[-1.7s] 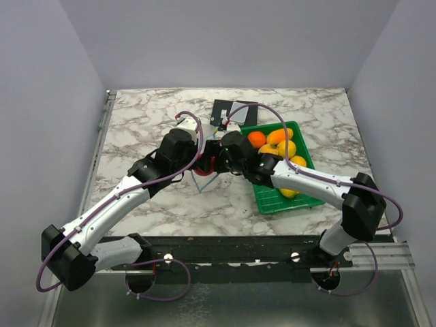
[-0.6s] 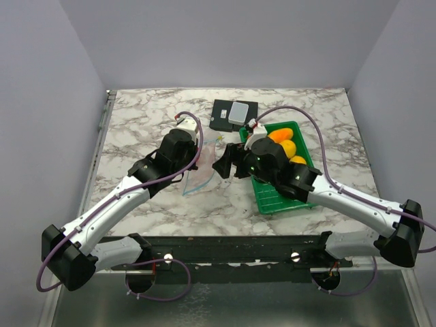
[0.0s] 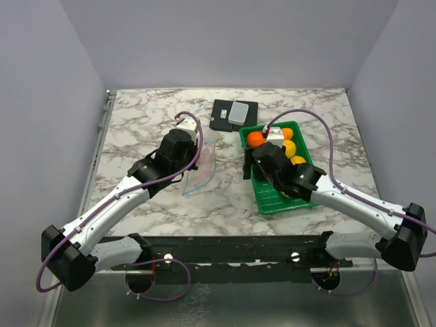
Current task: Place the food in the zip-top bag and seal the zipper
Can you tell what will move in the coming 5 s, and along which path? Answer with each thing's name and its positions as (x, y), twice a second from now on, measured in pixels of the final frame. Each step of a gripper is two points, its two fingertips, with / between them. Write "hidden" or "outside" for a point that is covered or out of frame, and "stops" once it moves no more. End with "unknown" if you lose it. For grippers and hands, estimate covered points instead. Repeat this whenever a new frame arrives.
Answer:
dark green avocado: hidden (264, 172) (264, 172) (264, 172) (264, 172) (263, 169) (258, 159) (239, 160) (221, 166) (210, 167) (212, 161)
robot's right gripper: (245, 166)/(266, 165) (257, 166)/(278, 165) (257, 167)/(278, 166) (255, 166)/(274, 165) (255, 168)/(273, 166) (259, 165)/(272, 164) (256, 156)/(269, 155) (238, 157)/(248, 155) (219, 164)/(228, 161) (204, 166)/(214, 164) (208, 157)/(219, 157)

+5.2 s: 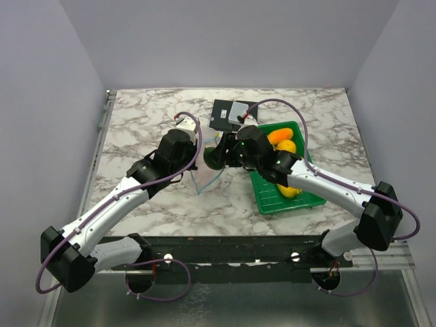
dark green avocado: (214, 158) (212, 159) (188, 173) stops
yellow-orange peach: hidden hidden hidden hidden (266, 154) (266, 154) (266, 154) (266, 154) (265, 154) (264, 152) (260, 147)
robot's right gripper: (211, 155)/(223, 156) (208, 155)/(223, 155) (205, 155)/(224, 155) (220, 146)/(240, 145) (243, 149)/(266, 149) (257, 150)/(280, 153) (260, 149)/(282, 154) (259, 150)/(280, 156) (260, 150)/(276, 155) (262, 150)/(273, 153) (262, 143)/(273, 146)

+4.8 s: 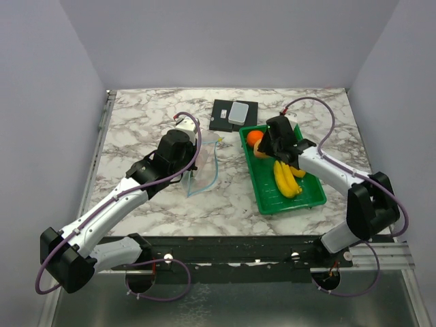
yellow-orange peach: (263, 149) (255, 145) (235, 155) (215, 167) (208, 170) (203, 171) (196, 174) stops
robot's right gripper: (262, 146)/(273, 149) (259, 144)/(269, 146) (236, 155)/(245, 152) (216, 170)/(224, 164) (207, 171)/(217, 166) (211, 166)/(222, 163) (207, 166)/(224, 161) (221, 153)/(240, 149) (234, 165)/(254, 163) (218, 177)/(233, 175) (212, 174)/(221, 173)

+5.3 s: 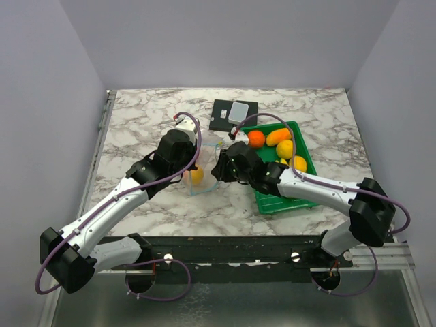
clear zip-top bag: (202, 163) (201, 163) (200, 160) (200, 155) (202, 156) (206, 159) (212, 166) (209, 149) (202, 164) (204, 158) (196, 155)
red apple: hidden hidden (191, 153) (196, 152) (203, 157) (208, 165) (218, 166) (212, 149) (197, 164) (203, 157) (192, 153)
dark green avocado: hidden hidden hidden hidden hidden hidden (215, 182) (208, 165) hidden hidden hidden
yellow-orange peach: (194, 174) (193, 174) (192, 173) (194, 170) (197, 173) (200, 179) (212, 181) (207, 162) (194, 181) (197, 172) (186, 169)
robot's left gripper: (196, 154)/(196, 154) (196, 154)/(196, 155) (189, 158)/(193, 159) (188, 158)/(188, 158) (187, 148)/(187, 148) (190, 157)/(190, 157) (194, 173)/(194, 173) (192, 140)/(192, 140) (190, 164)/(190, 164) (190, 147)/(190, 147) (185, 141)/(185, 141)
robot's right gripper: (212, 172)/(216, 171) (214, 168)/(214, 168) (212, 164)/(212, 164) (212, 161)/(212, 161) (217, 148)/(217, 148) (219, 158)/(219, 158) (225, 166)/(225, 166) (228, 144)/(228, 144) (221, 164)/(221, 164) (224, 152)/(224, 152) (216, 151)/(216, 151)

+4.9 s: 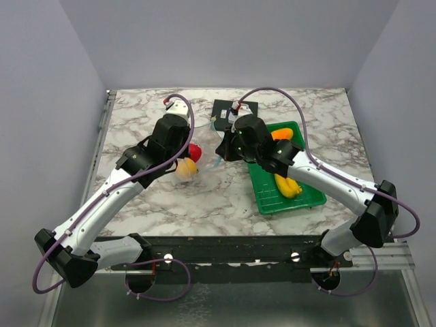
round yellow lemon: hidden (287, 149) (287, 149) hidden hidden (285, 150) (285, 150) (285, 150) (285, 150) (282, 146) (278, 138)
robot's left gripper: (185, 141)/(185, 141) (189, 149)/(189, 149) stops
robot's right gripper: (217, 151)/(217, 151) (215, 156)/(215, 156) (214, 155)/(220, 154) (224, 145)/(237, 144) (248, 138)/(266, 137) (268, 141)/(291, 143) (277, 146)/(300, 150) (280, 145)/(301, 149) (278, 145)/(295, 149) (283, 143)/(290, 145) (280, 133)/(289, 135)

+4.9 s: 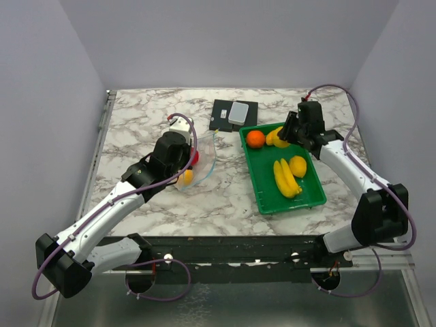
round yellow lemon: (281, 138) (262, 140) (236, 148) (215, 154) (204, 153) (203, 147) (196, 159) (196, 162) stops
robot's right gripper: (282, 134)/(291, 137) (265, 138)/(273, 138) (239, 148)/(246, 145) (216, 154)/(222, 150) (204, 153)/(212, 149) (203, 145)/(212, 143) (197, 144)/(213, 141) (200, 143)/(216, 139) (226, 141)/(244, 138) (259, 155)/(280, 155) (281, 161)/(304, 165)

